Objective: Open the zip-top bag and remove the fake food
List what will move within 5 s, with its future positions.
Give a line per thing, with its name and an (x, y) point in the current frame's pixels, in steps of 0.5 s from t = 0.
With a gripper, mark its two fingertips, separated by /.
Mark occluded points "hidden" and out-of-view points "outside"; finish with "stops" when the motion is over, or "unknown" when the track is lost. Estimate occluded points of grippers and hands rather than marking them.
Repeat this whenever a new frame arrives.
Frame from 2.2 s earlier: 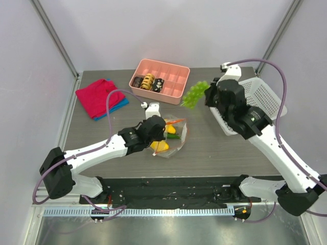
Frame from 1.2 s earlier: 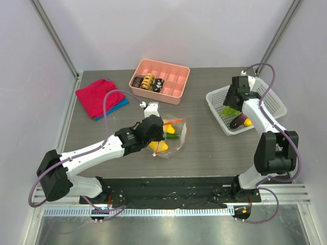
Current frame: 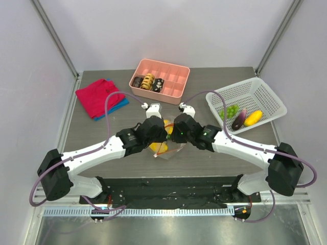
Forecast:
clear zip-top bag with orange zipper: (167, 137) (167, 138) (164, 138) (162, 138) (160, 138) (161, 142) (161, 147) (156, 144) (154, 140) (154, 139) (152, 137)
long green pepper: (166, 136) hidden hidden hidden hidden hidden (155, 148) hidden hidden hidden (167, 135)
yellow mango: (157, 146) (157, 148) (155, 149) (153, 150) (154, 151) (156, 155) (158, 158) (150, 157) (144, 152) (143, 150) (141, 148)
yellow pear: (167, 127) (167, 129) (159, 129) (153, 128) (152, 129) hidden hidden hidden (145, 127) (143, 128) (138, 127)
robot's left gripper: (167, 133)/(167, 133) (170, 135)/(170, 135) (171, 136)/(171, 136) (171, 136)/(171, 136) (171, 136)/(171, 136) (171, 138)/(171, 138) (168, 139)/(168, 139) (165, 138)/(165, 138) (161, 134)/(161, 134) (159, 135)/(159, 135) (152, 130)/(152, 130)
robot's right gripper: (171, 136)/(174, 136) (172, 130)/(175, 131) (169, 134)/(174, 136) (163, 141)/(172, 142) (161, 139)/(173, 138) (163, 142)/(174, 136) (159, 144)/(169, 134) (162, 145)/(166, 141) (163, 145)/(164, 145) (165, 138)/(166, 138) (183, 143)/(183, 143)

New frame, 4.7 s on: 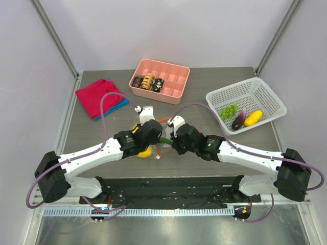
clear zip-top bag with orange zipper: (154, 138) (151, 135) (147, 134) (150, 134) (151, 135) (152, 135) (154, 135) (157, 136) (160, 135) (163, 138) (164, 140)
long green pepper: (161, 140) (172, 130) (190, 131) (205, 147) (208, 154) (207, 158) hidden hidden (254, 106) stops
yellow mango: (143, 150) (139, 146) (134, 144) (137, 146) (137, 148) (138, 148) (141, 149) (145, 149) (149, 148) (154, 149) (157, 151)
yellow pear: (140, 130) (136, 124) (131, 124) (134, 126) (136, 127) (138, 127) hidden hidden hidden hidden hidden
robot's left gripper: (156, 134)/(156, 134) (153, 132)/(153, 132) (148, 131)/(148, 131) (154, 132)/(154, 132) (154, 133)/(154, 133) (155, 133)/(155, 133) (157, 134)/(157, 134) (162, 134)/(162, 134) (165, 132)/(165, 132) (169, 133)/(169, 133) (174, 137)/(174, 137)
robot's right gripper: (174, 145)/(174, 145) (183, 135)/(183, 135) (200, 124)/(200, 124) (207, 117)/(212, 117) (195, 144)/(212, 142) (193, 152)/(202, 149) (217, 104)/(221, 105) (230, 94)/(246, 97) (189, 116)/(195, 116) (170, 130)/(172, 131) (168, 136)/(170, 138)

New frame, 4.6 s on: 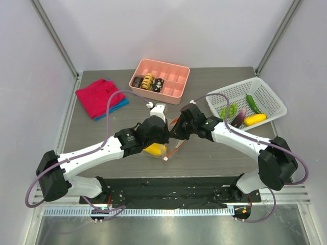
clear zip-top bag with orange zipper: (163, 138) (164, 140) (165, 142) (166, 145) (168, 146) (171, 146) (173, 146) (175, 147) (176, 147) (176, 146) (175, 142)
yellow mango: (155, 149) (157, 152) (160, 154) (163, 158) (165, 161) (167, 162) (169, 164) (170, 161) (172, 158) (173, 156) (174, 147)
yellow pear: hidden hidden hidden hidden (155, 145) (156, 146) (157, 147) (159, 146) (161, 144) (163, 141) (161, 139)
robot's left gripper: (170, 134)/(170, 134) (175, 137)/(175, 137) (178, 138)/(178, 138) (180, 137)/(180, 137) (178, 134)/(178, 134) (166, 136)/(177, 138) (158, 162)/(158, 162) (167, 169)/(167, 169) (162, 157)/(162, 157) (163, 152)/(163, 152) (156, 155)/(158, 154)
robot's right gripper: (168, 135)/(170, 136) (169, 138)/(170, 139) (168, 140)/(171, 142) (161, 145)/(170, 144) (163, 148)/(172, 145) (164, 151)/(174, 148) (163, 147)/(172, 145) (163, 148)/(172, 145) (165, 154)/(174, 150) (167, 155)/(174, 152) (168, 144)/(178, 143)

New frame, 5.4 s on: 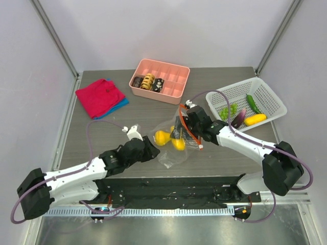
clear zip-top bag with orange zipper: (175, 138) (178, 137) (180, 135) (183, 136) (190, 138) (187, 138) (175, 146) (176, 146) (176, 146) (172, 144) (170, 144)
yellow mango: (177, 139) (178, 139) (183, 129) (195, 115) (225, 103) (244, 108) (250, 104) stops
yellow pear: (162, 138) (163, 136) (165, 135) (168, 134) (171, 134) (169, 134) (161, 134) (160, 134) (160, 134) (158, 132) (156, 132)
robot's left gripper: (154, 152)/(159, 150) (163, 154)/(163, 154) (166, 150)/(166, 150) (168, 149)/(168, 149) (167, 149)/(167, 149) (165, 147)/(165, 147) (147, 147)/(148, 146) (171, 143)/(180, 146) (189, 140)/(202, 146) (192, 139)/(192, 140) (188, 139)/(188, 139)
robot's right gripper: (172, 136)/(183, 137) (172, 136)/(183, 137) (175, 128)/(187, 126) (186, 114)/(198, 114) (223, 94)/(236, 98) (239, 99)/(254, 106) (220, 106)/(232, 110) (209, 142)/(212, 143) (220, 140)/(225, 143) (212, 138)/(220, 142) (194, 140)/(194, 140)

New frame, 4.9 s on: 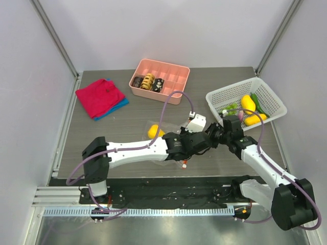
clear zip-top bag with orange zipper: (169, 143) (174, 145) (178, 146) (184, 149) (188, 151) (190, 153) (188, 152) (187, 151) (188, 151) (189, 149) (188, 148)
yellow pear: (156, 132) (160, 134) (163, 136) (167, 139) (170, 141) hidden (170, 146) (170, 146) (174, 146) (179, 142) (180, 141)
robot's left gripper: (187, 139)/(187, 139) (192, 143)/(192, 143) (196, 142)/(196, 142) (200, 143)/(200, 143) (203, 143)/(203, 143) (207, 141)/(207, 141) (183, 136)/(190, 137) (156, 141)/(156, 141) (167, 144)/(167, 144) (172, 146)/(172, 146) (171, 139)/(171, 139)
robot's right gripper: (195, 140)/(195, 140) (188, 138)/(188, 138) (186, 137)/(186, 137) (187, 141)/(187, 141) (186, 144)/(186, 144) (181, 146)/(185, 147) (180, 146)/(185, 148) (179, 146)/(185, 148) (176, 148)/(184, 151) (173, 145)/(182, 147) (176, 142)/(186, 146)

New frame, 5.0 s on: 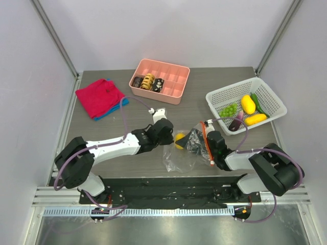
clear zip-top bag with orange zipper: (188, 148) (188, 146) (189, 145) (190, 145) (189, 146) (190, 147) (191, 140) (190, 137) (187, 136) (185, 132) (184, 133)
yellow pear: (180, 141) (181, 140) (184, 140) (185, 142) (185, 143) (187, 145) (190, 140) (187, 142) (186, 145) (188, 141) (194, 132)
robot's left gripper: (172, 137)/(172, 137) (176, 133)/(176, 133) (177, 132)/(177, 132) (175, 143)/(175, 143) (168, 138)/(171, 137) (197, 139)/(205, 143) (182, 143)/(192, 147) (176, 157)/(182, 160) (170, 156)/(177, 157) (169, 152)/(176, 151) (170, 152)/(177, 150)
robot's right gripper: (176, 142)/(186, 146) (176, 141)/(186, 145) (175, 140)/(186, 143) (176, 139)/(188, 140) (178, 143)/(187, 143) (179, 144)/(188, 146) (180, 140)/(190, 141) (177, 139)/(187, 141) (176, 144)/(185, 147) (179, 141)/(190, 142) (184, 130)/(195, 132)

